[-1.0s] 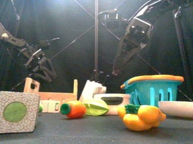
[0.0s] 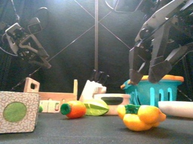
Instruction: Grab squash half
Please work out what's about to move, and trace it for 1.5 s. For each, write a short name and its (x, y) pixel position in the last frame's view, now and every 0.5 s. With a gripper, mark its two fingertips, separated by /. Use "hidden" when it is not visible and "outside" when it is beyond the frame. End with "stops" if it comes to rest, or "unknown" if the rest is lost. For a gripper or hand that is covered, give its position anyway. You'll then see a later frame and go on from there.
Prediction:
yellow squash half: (141, 117) (141, 117) (152, 111) (148, 111)
left gripper: (50, 66)/(49, 68) (46, 61)/(47, 71) (44, 62)/(45, 73) (44, 62)/(45, 73)
right gripper: (134, 84)/(153, 83) (128, 102)/(154, 106) (131, 118)/(160, 129) (136, 117)/(153, 124)

